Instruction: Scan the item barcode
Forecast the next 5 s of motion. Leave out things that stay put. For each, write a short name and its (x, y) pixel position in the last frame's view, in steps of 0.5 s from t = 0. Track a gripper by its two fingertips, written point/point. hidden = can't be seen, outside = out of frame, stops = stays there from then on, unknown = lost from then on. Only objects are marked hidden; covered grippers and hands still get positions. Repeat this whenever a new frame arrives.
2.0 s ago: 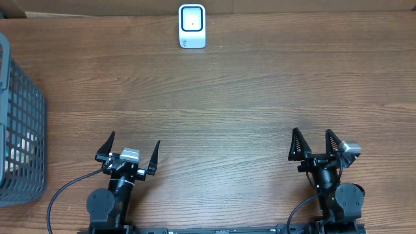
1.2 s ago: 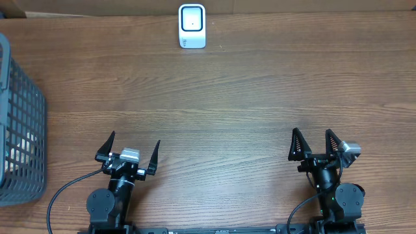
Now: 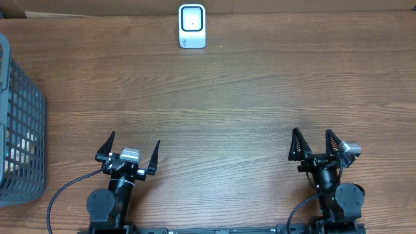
robot's left gripper: (116, 133)/(151, 140) (116, 133)/(151, 140) (116, 133)/(151, 140) (116, 133)/(151, 140) (116, 133)/(151, 140) (116, 133)/(151, 140) (117, 133)/(152, 141) (107, 127)/(144, 130) (103, 71)/(142, 71) (71, 82)/(96, 65) outside

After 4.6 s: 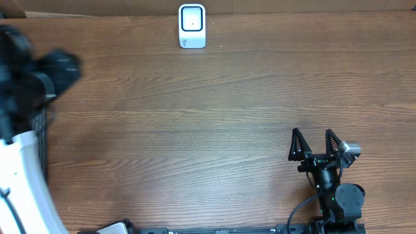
white plastic pouch: hidden hidden hidden hidden hidden hidden hidden (42, 69) (162, 76) (174, 106) (184, 113)
robot's left gripper: (36, 93)/(62, 66) outside outside (10, 196)/(11, 163) (8, 184)/(6, 170) (8, 165)/(8, 164) outside outside (170, 77)/(170, 77) (169, 98)/(172, 98) (194, 90)/(198, 91)

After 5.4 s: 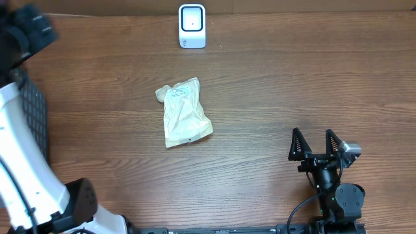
white jar with green lid: hidden hidden hidden hidden hidden (62, 71) (140, 89) (135, 50) stops
robot's left gripper: (10, 49)/(43, 26) outside outside/(19, 97) outside/(11, 96) outside (65, 68)/(85, 59) (130, 103)/(147, 100) (141, 104)/(157, 102) (124, 56)/(155, 52) (98, 24)/(129, 23) (109, 24)/(138, 27)

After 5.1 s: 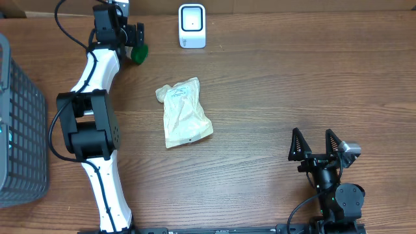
white jar with green lid: (133, 51) (132, 57) (132, 58) (127, 67) (137, 87) (143, 110) (148, 124) (154, 134) (159, 140) stops
robot's left gripper: (110, 26)/(138, 29) (118, 44)/(140, 46) (124, 64)/(138, 62) (122, 70)/(137, 67) (136, 92)/(151, 88) (144, 125)/(158, 120) (150, 140)/(164, 134) (146, 141)/(167, 133) (141, 111)/(158, 103) (119, 75)/(145, 68) (146, 129)/(172, 122)

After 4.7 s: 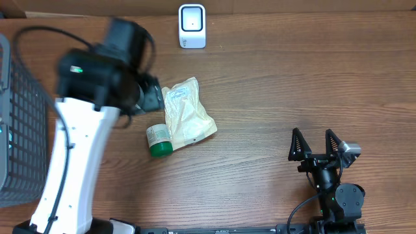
white jar with green lid: (159, 140) (159, 140) (159, 140) (159, 140) (158, 137) (158, 130) (156, 128) (155, 126) (156, 126) (158, 128) (160, 131)
robot's left gripper: (127, 110)/(155, 103) (147, 141)/(173, 132) (144, 153)/(168, 143) (153, 156)/(172, 148) (154, 158)/(167, 153) (157, 137)/(170, 130) (145, 125)/(151, 112) (153, 124)/(156, 111) (163, 135)/(165, 121) (164, 136)/(165, 122) (160, 145)/(162, 117)

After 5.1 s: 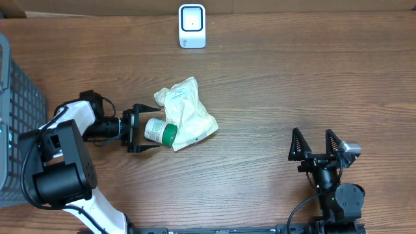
robot's left gripper: (159, 144)/(160, 116) (147, 122)/(156, 91) (107, 103)/(130, 85) outside/(32, 44) outside outside outside/(12, 130) outside/(7, 143) (5, 151)/(5, 151) outside outside

